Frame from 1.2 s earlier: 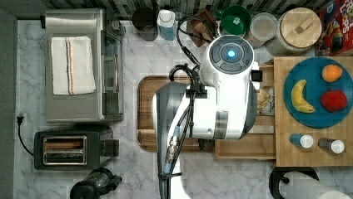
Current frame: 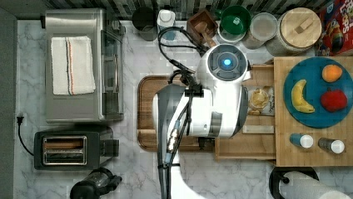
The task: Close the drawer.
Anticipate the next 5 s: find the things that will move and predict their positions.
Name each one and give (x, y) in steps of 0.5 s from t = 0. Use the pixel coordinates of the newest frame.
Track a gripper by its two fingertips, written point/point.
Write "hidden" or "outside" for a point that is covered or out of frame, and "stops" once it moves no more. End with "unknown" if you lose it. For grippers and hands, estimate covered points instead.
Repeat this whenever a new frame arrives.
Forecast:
wooden drawer with black handle: (244, 112) (244, 112) (244, 112) (245, 112) (246, 112) (250, 112) (263, 112) (285, 112) (295, 112) (300, 112) (303, 112)
bag of chips: (253, 101) (253, 101) (253, 101) (254, 101) (255, 101) (258, 101) (271, 101) hidden hidden hidden hidden
pale rectangular bar: (259, 129) (259, 129) (259, 129) (260, 129) (261, 129) (264, 129) (277, 129) hidden hidden hidden hidden
gripper: (216, 93)/(192, 82) (189, 99)/(169, 93) (170, 96)/(165, 96) (175, 108)/(171, 108) (191, 110)/(186, 110) (205, 104)/(201, 104) (218, 105)/(214, 106) (240, 102)/(235, 103) (261, 102)/(257, 103) stops

